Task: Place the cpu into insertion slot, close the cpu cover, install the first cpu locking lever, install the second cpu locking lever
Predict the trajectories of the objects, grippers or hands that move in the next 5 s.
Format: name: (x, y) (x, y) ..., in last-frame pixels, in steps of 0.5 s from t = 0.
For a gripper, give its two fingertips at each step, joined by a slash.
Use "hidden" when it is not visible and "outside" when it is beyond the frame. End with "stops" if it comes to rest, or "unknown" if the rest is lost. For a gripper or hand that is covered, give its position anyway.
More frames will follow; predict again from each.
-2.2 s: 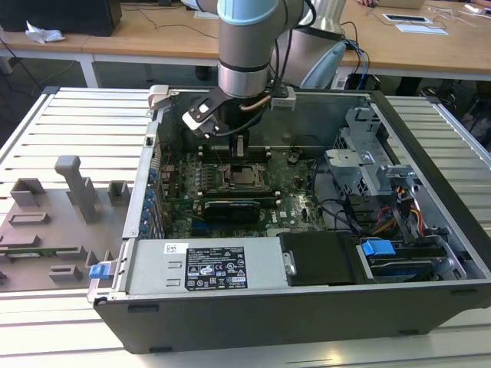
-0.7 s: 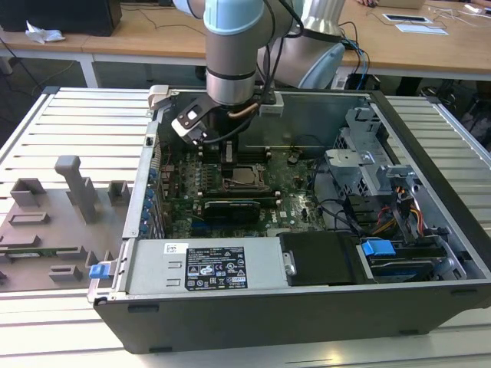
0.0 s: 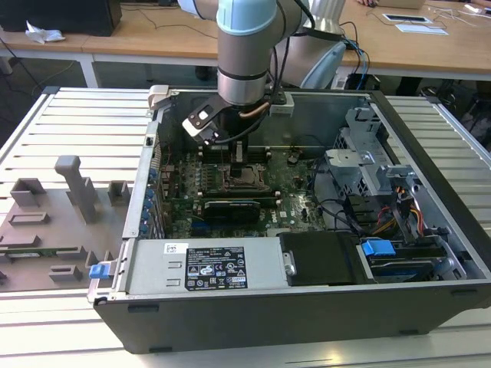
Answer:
gripper: (236, 175)/(236, 175) (240, 174)/(240, 173) (240, 169)/(240, 169) (241, 165)/(241, 165) (241, 163)/(241, 163) (241, 160)/(241, 160) (242, 155)/(242, 155) (242, 148)/(242, 148) stops

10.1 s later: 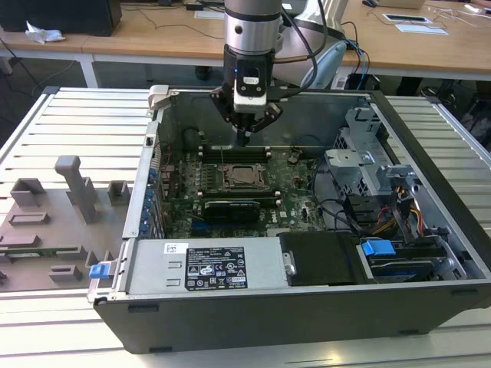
gripper: (243, 145)/(243, 145) (243, 145)/(243, 145) (243, 145)/(243, 145) (243, 145)/(243, 145) (243, 145)/(243, 145) (243, 145)/(243, 145) (243, 145)/(243, 145) (243, 145)/(243, 145) (243, 145)/(243, 145) (240, 145)/(239, 145) (232, 145)/(232, 145)

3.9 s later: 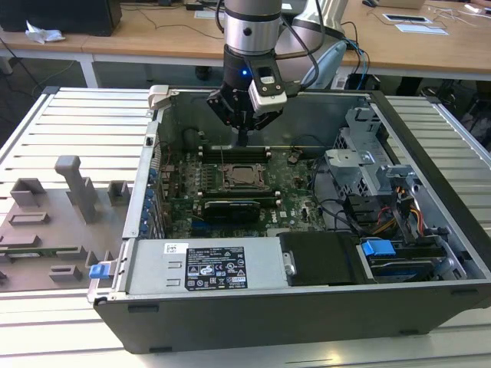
gripper: (243, 145)/(243, 145) (241, 145)/(241, 145) (234, 145)/(234, 145) (230, 145)/(230, 145) (229, 145)/(228, 145) (225, 145)/(224, 145) (222, 145)/(222, 145) (220, 145)/(220, 145) stops

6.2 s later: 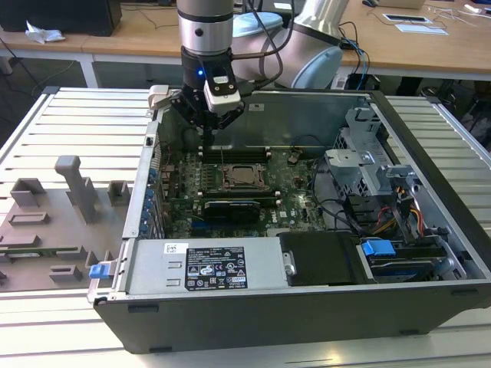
metal CPU locking lever: (222, 156) (222, 156) (222, 156) (222, 156) (222, 156) (222, 155) (223, 155) (231, 156) (239, 158) stops
gripper: (211, 144)/(210, 144) (207, 143)/(207, 143) (205, 142)/(205, 142) (206, 142)/(205, 142) (208, 141)/(208, 141) (215, 141)/(214, 141) (219, 141)/(219, 141) (224, 142)/(223, 142) (224, 147)/(224, 146) (225, 151)/(225, 151) (227, 155)/(227, 155)

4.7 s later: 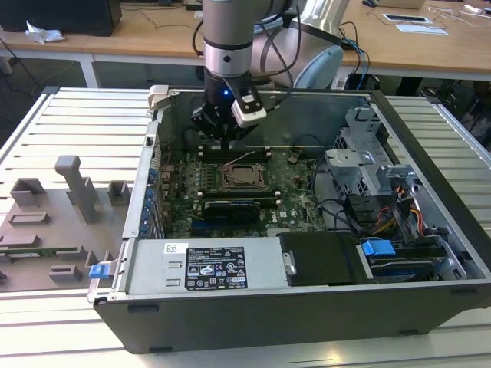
gripper: (226, 154)/(225, 154) (228, 155)/(228, 155) (231, 157)/(231, 157) (233, 157)/(233, 157) (238, 158)/(238, 158) (242, 159)/(242, 159) (246, 160)/(245, 160) stops

